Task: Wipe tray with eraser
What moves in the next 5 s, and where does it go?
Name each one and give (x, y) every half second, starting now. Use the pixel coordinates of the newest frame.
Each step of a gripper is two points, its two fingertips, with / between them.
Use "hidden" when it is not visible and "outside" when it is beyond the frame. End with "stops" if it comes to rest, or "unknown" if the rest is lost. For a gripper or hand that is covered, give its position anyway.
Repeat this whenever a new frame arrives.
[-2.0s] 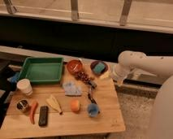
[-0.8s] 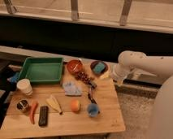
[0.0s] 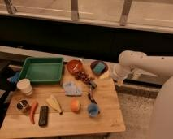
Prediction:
robot's right gripper: (102, 80)/(119, 85) (95, 78)/(113, 81) (75, 83)/(93, 81) (66, 87)/(84, 84) (60, 91)/(78, 85) (43, 101)/(61, 91) (35, 105)/(54, 94) (35, 106)/(53, 95) (32, 110)/(50, 100) (31, 114)/(49, 105) (31, 115)/(49, 106)

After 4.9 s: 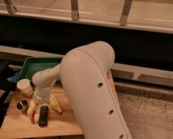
black rectangular eraser: (44, 116) (44, 116) (44, 116) (44, 116) (44, 116) (44, 115) (47, 106) (52, 94) (53, 87) (53, 81) (49, 69)
robot's right gripper: (30, 115)/(49, 106) (30, 115)/(50, 108) (34, 116)/(53, 111) (33, 117)/(52, 111) (36, 117)/(49, 113) (43, 114)/(44, 113) (47, 105)/(48, 104) (53, 89)/(54, 89) (54, 83)/(55, 82) (54, 80)/(55, 80) (51, 66)/(52, 66)

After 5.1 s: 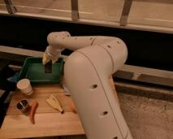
black rectangular eraser: (48, 67) (46, 64) (46, 68) (48, 72) (50, 73) (51, 73) (51, 71) (48, 73) (47, 72) (47, 71) (45, 72)
robot's right gripper: (49, 64)/(50, 64) (45, 59)/(46, 59) (47, 63)/(48, 63) (49, 70)/(50, 70) (49, 70)/(50, 70) (54, 70)/(55, 70) (54, 67)/(55, 67) (47, 69)/(48, 69) (49, 70)/(49, 70) (47, 64)/(48, 64) (40, 68)/(41, 68)

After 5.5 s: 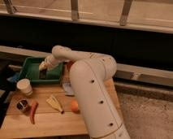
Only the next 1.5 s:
black rectangular eraser: (43, 74) (47, 70) (45, 72) (42, 74)
robot's right gripper: (44, 69)/(45, 69) (49, 66)/(50, 66) (44, 68)/(45, 68) (44, 71)/(45, 71)

